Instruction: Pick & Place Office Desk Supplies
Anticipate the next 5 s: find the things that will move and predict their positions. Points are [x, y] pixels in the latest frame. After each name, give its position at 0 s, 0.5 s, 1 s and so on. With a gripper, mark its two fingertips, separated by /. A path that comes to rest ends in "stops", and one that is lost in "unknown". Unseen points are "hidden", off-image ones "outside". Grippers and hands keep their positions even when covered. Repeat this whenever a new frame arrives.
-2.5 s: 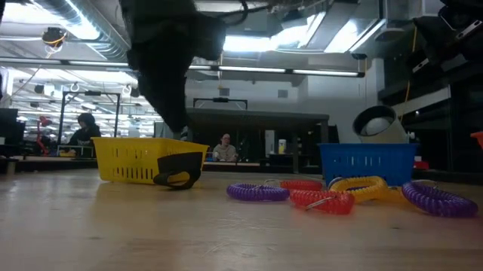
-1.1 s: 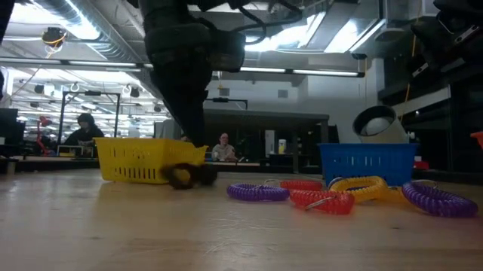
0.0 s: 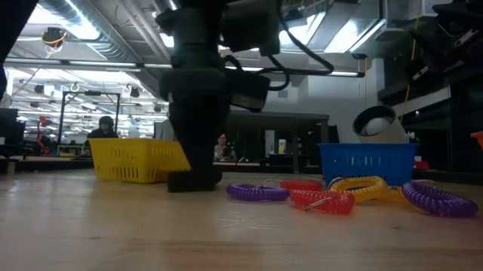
black looped band: [189, 181] [270, 109] [352, 36] [378, 105] hidden hidden hidden hidden hidden hidden hidden
black looped band: [205, 175] [205, 175] [205, 175] [205, 175] [205, 175] [205, 175] [205, 175] [205, 175] [205, 175] [210, 175] [324, 103]
left gripper: [199, 185]/[208, 181] [275, 113]/[283, 107] [350, 41]/[358, 33] [378, 111]/[387, 103] [372, 152]/[385, 146] [330, 143]/[341, 139] [273, 119]/[278, 115] [218, 153]/[234, 151] [197, 181]/[215, 180] [209, 182]/[218, 181] [324, 101]/[332, 97]

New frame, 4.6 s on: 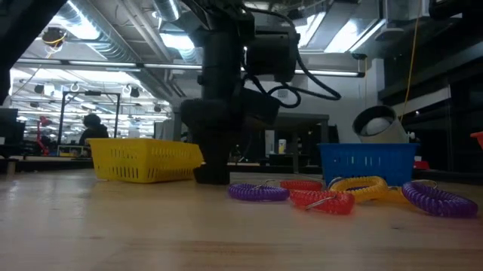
black looped band: [211, 175] [352, 85] [379, 104] hidden hidden hidden hidden hidden hidden hidden hidden
left gripper: [212, 181]/[220, 180] [352, 81]/[360, 76] [378, 102]/[387, 95] [371, 110]/[389, 96] outside outside outside outside outside outside outside

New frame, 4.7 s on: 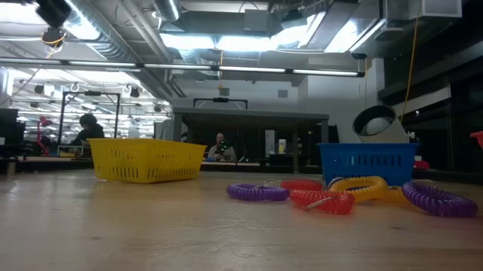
red coil keychain: [300, 186] [300, 186] [300, 186] [300, 186] [300, 186] [300, 186] [300, 186] [300, 186] [300, 186] [300, 186] [274, 177]
right gripper: outside outside outside outside [257, 106]/[275, 118] [263, 132]/[279, 141] [261, 155]/[271, 161] [280, 159]/[284, 164] [296, 166]/[299, 171] [299, 179]/[302, 183] [271, 167]/[275, 170]

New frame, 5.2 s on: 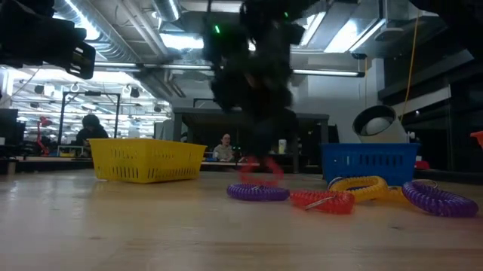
right gripper: [257, 160]/[262, 163] outside outside outside outside outside outside [230, 42]/[253, 72] [248, 154]/[273, 164] [255, 168]/[279, 176] [262, 183]/[285, 187]

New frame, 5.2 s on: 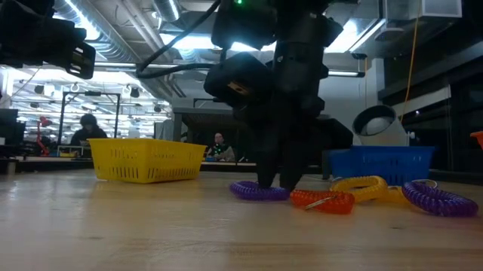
red coil keychain: [322, 201] [322, 201] [322, 201] [322, 201] [314, 203] [241, 179] hidden hidden hidden hidden hidden
purple coil keychain: [260, 191] [223, 195] [223, 195] [223, 195] [223, 195] [189, 193] stops
right gripper: [264, 188]/[287, 192] [261, 187]/[284, 196] [257, 160]/[271, 167] [306, 160]/[312, 168] [308, 196]/[312, 202] [243, 169]/[249, 172] outside outside outside outside outside

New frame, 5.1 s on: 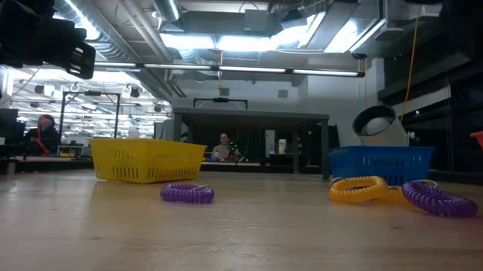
yellow coil keychain: [358, 189] [358, 189] [358, 189] [357, 189] [355, 189] [349, 192] [350, 193] [295, 122] [219, 29] hidden hidden
right gripper: outside outside [326, 92]/[339, 110] [346, 162]/[356, 168] [347, 186]/[361, 192] [334, 185]/[349, 190] [340, 195]/[351, 198] [294, 113]/[302, 119] [230, 0]/[240, 6] outside outside

